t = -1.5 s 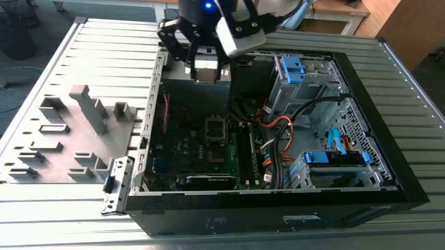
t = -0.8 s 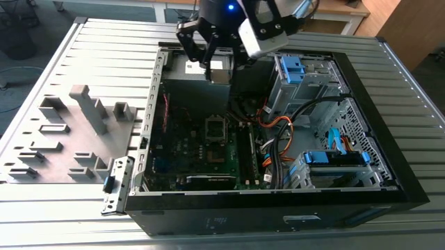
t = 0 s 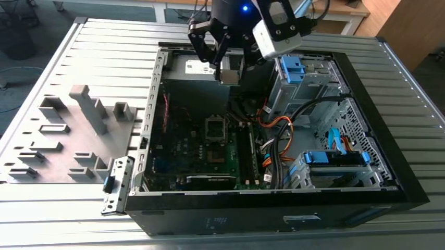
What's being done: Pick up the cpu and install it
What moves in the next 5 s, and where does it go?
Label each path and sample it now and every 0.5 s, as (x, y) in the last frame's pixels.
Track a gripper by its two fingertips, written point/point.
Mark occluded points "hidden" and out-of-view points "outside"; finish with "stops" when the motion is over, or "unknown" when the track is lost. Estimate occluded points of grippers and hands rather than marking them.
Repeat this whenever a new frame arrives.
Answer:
square silver CPU: (229, 77) (230, 78) (230, 79) (230, 80) (230, 81) (230, 83) (230, 83) (230, 85) (229, 88) (229, 92) (228, 95)
gripper: (240, 77)/(219, 76) (241, 77)/(220, 76) (241, 77)/(220, 76) (241, 78)/(220, 77) (241, 81)/(220, 80) (241, 83)/(220, 82) (242, 84)/(220, 83) (241, 85)/(220, 84) (241, 87)/(220, 87) (240, 91)/(219, 90) (239, 94)/(219, 94)

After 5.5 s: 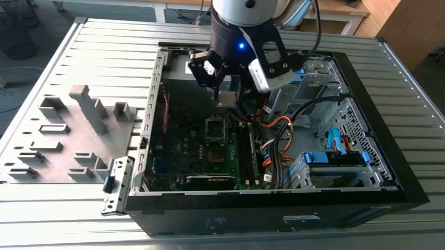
square silver CPU: (227, 99) (227, 102) (227, 104) (226, 106) (226, 107) (226, 107) (226, 108) (225, 109) (225, 110) stops
gripper: (238, 98)/(218, 97) (237, 101)/(218, 100) (237, 104)/(217, 103) (236, 105)/(217, 105) (236, 106)/(217, 105) (236, 106)/(217, 106) (236, 107)/(217, 107) (236, 108)/(216, 108) (235, 109)/(216, 109) stops

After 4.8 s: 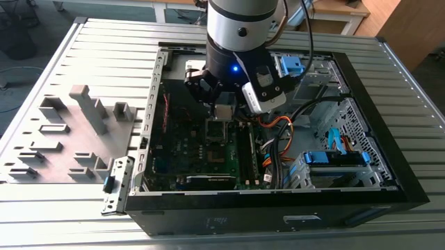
square silver CPU: (223, 113) (223, 113) (222, 114) (222, 116) (221, 117) (221, 118) (221, 119) (221, 119) (221, 120) (220, 123) (220, 125)
gripper: (234, 112)/(215, 111) (233, 113)/(214, 112) (233, 114)/(214, 113) (233, 115)/(214, 115) (232, 117)/(213, 117) (232, 118)/(213, 118) stops

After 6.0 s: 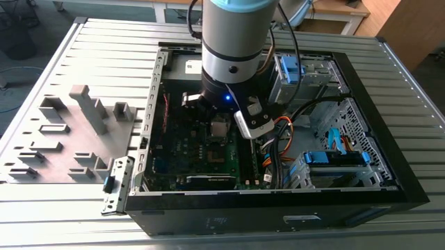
square silver CPU: (219, 129) (219, 132) (218, 135) (218, 137) (217, 141) (217, 144) (217, 147) (217, 151) stops
gripper: (229, 128)/(211, 128) (229, 132)/(210, 131) (228, 134)/(210, 134) (228, 137)/(210, 136) (227, 140)/(210, 140) (227, 143)/(209, 143) (227, 146)/(209, 146) (227, 150)/(209, 150) stops

